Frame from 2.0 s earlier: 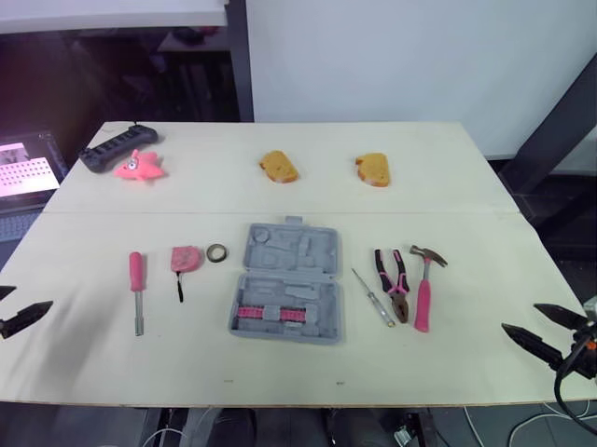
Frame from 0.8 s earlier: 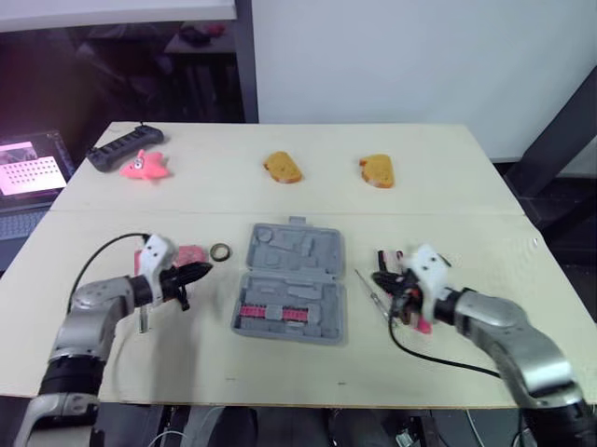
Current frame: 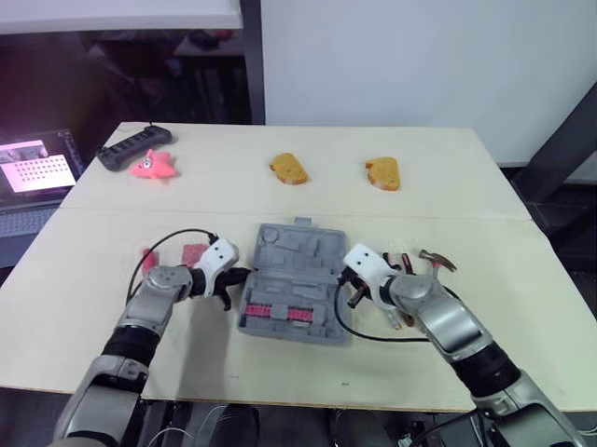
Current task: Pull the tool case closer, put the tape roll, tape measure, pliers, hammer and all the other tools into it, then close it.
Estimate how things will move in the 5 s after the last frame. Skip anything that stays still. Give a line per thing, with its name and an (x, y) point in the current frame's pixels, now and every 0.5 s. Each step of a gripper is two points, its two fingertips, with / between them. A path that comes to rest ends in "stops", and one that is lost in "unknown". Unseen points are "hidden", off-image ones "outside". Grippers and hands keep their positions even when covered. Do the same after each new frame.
gray tool case: (298, 284) (294, 308) (278, 342) (278, 353) (278, 356) stops
left gripper: (251, 270)/(250, 273) (248, 300)/(247, 303) (234, 324)/(232, 326) (232, 336)/(230, 339) (231, 340)/(229, 343) (232, 341)/(230, 343) (232, 343)/(230, 345) (191, 332)/(197, 339) (86, 304)/(110, 323) (86, 276)/(113, 302) (156, 249)/(174, 277)
right gripper: (340, 276)/(338, 279) (334, 292)/(332, 296) (328, 321)/(326, 324) (328, 326)/(326, 330) (327, 328)/(326, 332) (327, 330)/(326, 334) (332, 329)/(330, 334) (381, 323)/(373, 332) (487, 310)/(462, 331) (482, 290)/(455, 320) (402, 265)/(382, 302)

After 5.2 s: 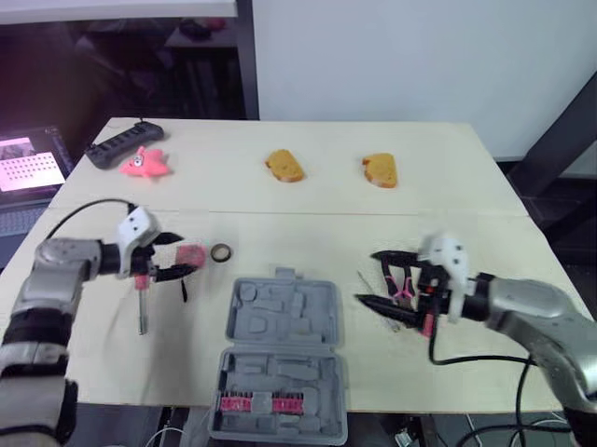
black tape roll: (220, 252) (222, 251) (218, 250) (218, 253) (227, 265) (235, 277) (243, 287) (247, 288) stops
left gripper: (184, 238)/(199, 267) (216, 243)/(215, 275) (226, 246)/(221, 284) (223, 257)/(222, 264) (229, 270)/(227, 277) (234, 282)/(232, 289) (240, 293)/(237, 300) (245, 292)/(240, 303) (252, 282)/(241, 303) (252, 267)/(246, 286) (255, 277)/(254, 293)
right gripper: (370, 255)/(354, 295) (321, 252)/(308, 296) (326, 253)/(308, 296) (327, 252)/(307, 292) (323, 254)/(302, 294) (319, 256)/(298, 295) stops

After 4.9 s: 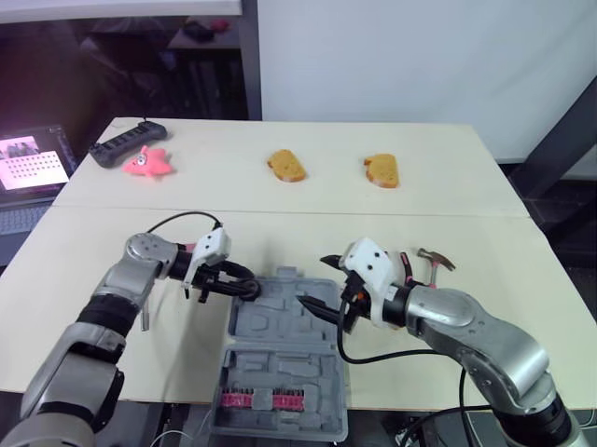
pink tape measure: (192, 257) (192, 257) (192, 257) (192, 257) (192, 257) (192, 257) (192, 257) (195, 256) (196, 256) (194, 254) (178, 286)
left gripper: (255, 277)/(254, 292) (256, 280)/(256, 297) (256, 277)/(257, 295) (195, 284)/(205, 303) (119, 294)/(140, 313) (44, 304)/(76, 323) (103, 282)/(142, 279) (152, 277)/(187, 270) (177, 272)/(206, 265) (179, 273)/(185, 273) (174, 310)/(179, 309)
right gripper: (319, 260)/(297, 296) (320, 260)/(297, 296) (325, 256)/(301, 292) (382, 272)/(356, 304) (452, 293)/(423, 321) (521, 315)/(490, 338) (382, 244)/(361, 279) (309, 248)/(294, 294) (307, 250)/(291, 296) stops

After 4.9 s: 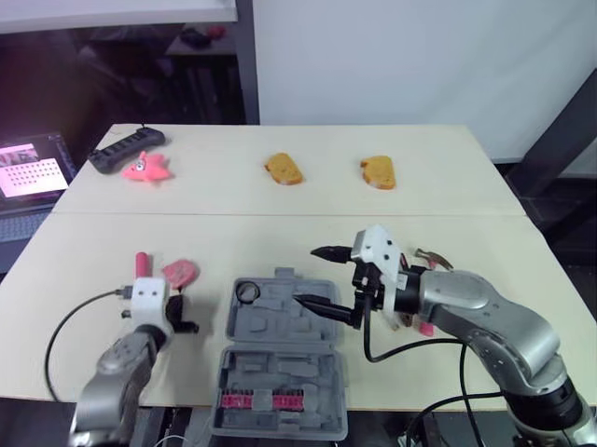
pink tape measure: (179, 274) (173, 335) (171, 357) (166, 359) (165, 358) (164, 357) (165, 357) (165, 358) (166, 358) (165, 355) (178, 327)
left gripper: (175, 296)/(181, 295) (167, 365)/(173, 364) (160, 386)/(165, 386) (127, 393)/(153, 423) (147, 369)/(164, 403) (168, 345)/(175, 384) (174, 335)/(177, 376) (170, 335)/(174, 377) (167, 335)/(172, 376) (168, 335)/(175, 372) (182, 308)/(187, 344)

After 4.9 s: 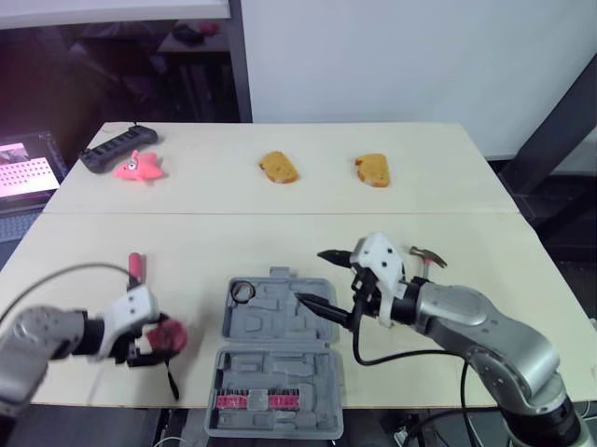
pink tape measure: (166, 337) (224, 284) (258, 288) (261, 285) (298, 293) (355, 314) (365, 337) (374, 360) (376, 364) stops
left gripper: (169, 318)/(176, 354) (234, 264)/(229, 305) (268, 267)/(260, 308) (271, 265)/(264, 305) (256, 274)/(250, 319) (229, 294)/(225, 347) (226, 304)/(222, 358) (224, 314)/(218, 370) (224, 321)/(217, 378) stops
right gripper: (316, 254)/(295, 294) (300, 283)/(284, 301) (246, 279)/(258, 288) (255, 278)/(262, 285) (296, 286)/(301, 292) (353, 304)/(360, 311) (361, 320)/(371, 328) (369, 335)/(383, 346) (377, 337)/(382, 383) (372, 338)/(380, 390) (370, 346)/(378, 389)

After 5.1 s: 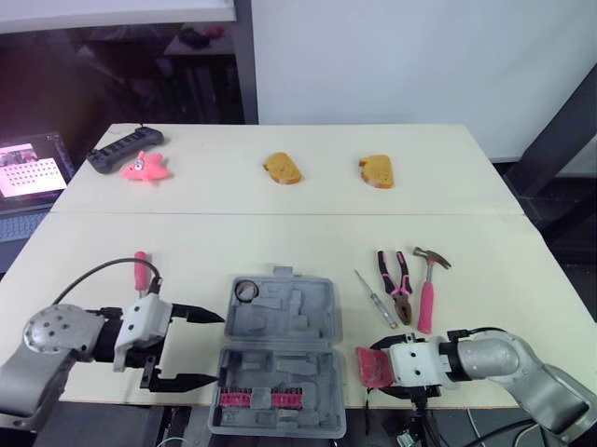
pink tape measure: (375, 367) (325, 285) (319, 302) (317, 299) (315, 298) (314, 298) (314, 298) (317, 298) (316, 299) (317, 298) (312, 296)
left gripper: (226, 321)/(219, 378) (219, 309)/(217, 362) (221, 308)/(220, 360) (222, 311)/(222, 362) (222, 309)/(222, 360) (220, 309)/(222, 360) (220, 309)/(222, 360) (220, 309)/(222, 360) (220, 309)/(222, 360) (204, 299)/(212, 346) (90, 313)/(118, 341)
right gripper: (369, 348)/(378, 388) (324, 267)/(325, 305) (321, 286)/(323, 321) (318, 283)/(320, 316) (317, 276)/(316, 319) (314, 285)/(314, 302) (322, 292)/(320, 304) (324, 294)/(321, 304) (322, 295)/(319, 305) (316, 269)/(313, 286) (445, 309)/(426, 327)

